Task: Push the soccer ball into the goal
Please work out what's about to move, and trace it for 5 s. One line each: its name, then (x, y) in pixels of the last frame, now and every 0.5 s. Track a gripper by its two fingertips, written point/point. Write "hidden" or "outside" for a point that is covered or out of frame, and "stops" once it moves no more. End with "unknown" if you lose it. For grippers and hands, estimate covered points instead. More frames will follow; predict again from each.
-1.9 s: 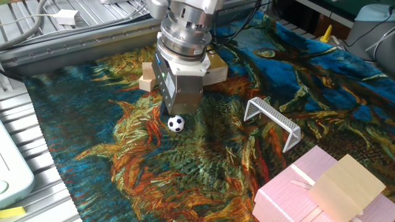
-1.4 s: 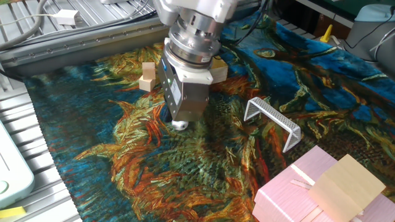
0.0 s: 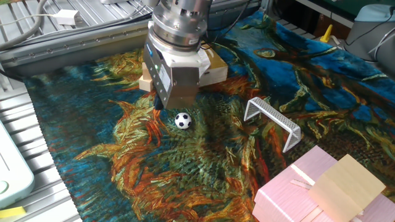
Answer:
gripper: (160, 105)/(159, 103) (182, 106)/(181, 104) (182, 100)/(180, 98) (182, 104)/(180, 102) (180, 108)/(179, 106) (179, 109)/(178, 107) (178, 109)/(177, 107) (181, 109)/(180, 107) (182, 108)/(181, 106) (180, 105)/(179, 103) (177, 98)/(177, 96)

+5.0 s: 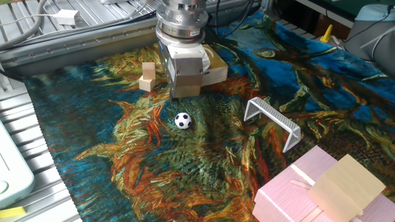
black and white soccer ball: (183, 120) (183, 120) (183, 120) (185, 122) (189, 125) (194, 128) (197, 131) stops
gripper: (177, 97)/(177, 95) (177, 99)/(176, 97) (179, 104)/(178, 102) (181, 109)/(180, 107) (184, 114)/(184, 112) (188, 118)/(187, 116) (191, 121)/(190, 119) (195, 124)/(194, 122) (187, 119)/(186, 116) (185, 111)/(184, 109) (195, 115)/(194, 113)

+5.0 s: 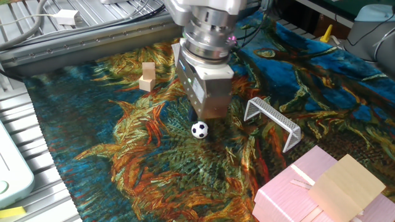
black and white soccer ball: (199, 129) (199, 134) (196, 140) (192, 140) (187, 137) (187, 136) (187, 136) (189, 135) (193, 134) stops
gripper: (195, 115)/(194, 113) (203, 122)/(202, 120) (211, 129)/(209, 127) (205, 130)/(203, 127) (195, 118)/(194, 116) (178, 114)/(177, 112) (170, 120)/(169, 117) (176, 129)/(175, 126) (186, 133)/(185, 131) (183, 129)/(182, 126) (178, 124)/(177, 122)

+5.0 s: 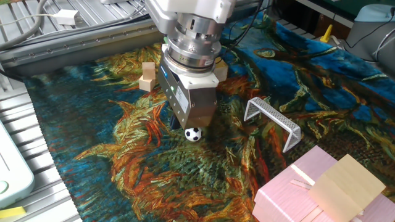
black and white soccer ball: (193, 134) (193, 134) (195, 133) (198, 131) (198, 131) (198, 132) (202, 137) (202, 145) (199, 148) stops
gripper: (178, 124)/(177, 122) (178, 124)/(177, 122) (184, 127)/(183, 124) (188, 130)/(187, 127) (185, 123)/(184, 121) (192, 123)/(190, 120) (200, 126)/(198, 123) (208, 130)/(207, 128) (215, 135)/(214, 133) (208, 127)/(207, 124) (195, 114)/(194, 111)

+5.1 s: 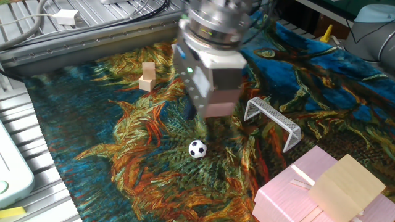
black and white soccer ball: (197, 149) (197, 149) (197, 149) hidden hidden hidden hidden hidden (203, 147) (207, 145) (211, 143)
gripper: (192, 113)/(191, 111) (166, 121)/(164, 118) (154, 138)/(153, 135) (166, 153)/(165, 150) (173, 156)/(172, 153) (178, 154)/(177, 152) (185, 150)/(184, 147) (189, 148)/(188, 145) (195, 144)/(194, 141) (199, 139)/(198, 136) (203, 136)/(202, 133)

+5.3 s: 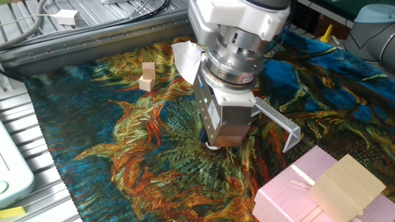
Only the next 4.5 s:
black and white soccer ball: (214, 141) (218, 139) (224, 136) (227, 135) (231, 133) stops
gripper: (207, 136)/(206, 133) (214, 134)/(213, 131) (219, 128)/(218, 126) (223, 124)/(223, 121) (228, 120)/(227, 118) (233, 117)/(232, 114) (235, 114)/(235, 111) (230, 110)/(229, 108) (202, 107)/(201, 104) (174, 114)/(173, 112)

